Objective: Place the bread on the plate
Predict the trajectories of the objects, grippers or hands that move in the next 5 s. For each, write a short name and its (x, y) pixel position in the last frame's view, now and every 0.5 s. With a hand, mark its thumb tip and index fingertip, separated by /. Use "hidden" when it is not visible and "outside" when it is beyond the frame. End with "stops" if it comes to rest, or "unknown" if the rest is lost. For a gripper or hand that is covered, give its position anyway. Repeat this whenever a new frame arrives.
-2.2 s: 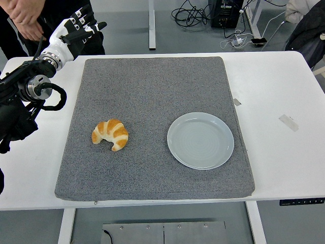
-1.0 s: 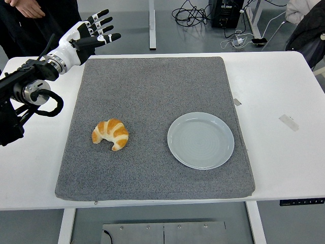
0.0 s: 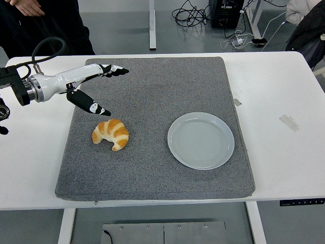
croissant bread: (111, 134) (111, 134) (111, 134) (111, 134) (111, 134) (112, 133) (115, 127) (115, 108) (113, 80) (115, 74) (153, 81)
robot hand: (111, 114)/(128, 71) (99, 138)/(125, 101) (97, 145)/(123, 110) (101, 146)/(126, 112) (106, 146)/(129, 113) (108, 144)/(129, 115) (112, 135)/(127, 120) (112, 116)/(127, 101) (111, 89)/(125, 72) (113, 83)/(128, 67) (150, 90)/(166, 76)

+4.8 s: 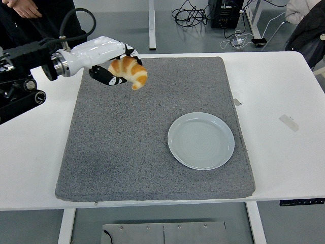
croissant bread: (128, 71) (180, 93) (210, 119) (201, 128) (194, 132) (191, 134) (200, 127) (196, 130) stops
robot hand: (126, 80)/(142, 65) (176, 101)/(194, 88) (204, 125)/(225, 115) (196, 133)/(215, 124) (190, 138)/(208, 128) (186, 140)/(204, 131) (191, 134)/(221, 105) (217, 122)/(248, 82) (194, 37)/(195, 0) (139, 11)/(123, 0) (121, 22)/(101, 11)

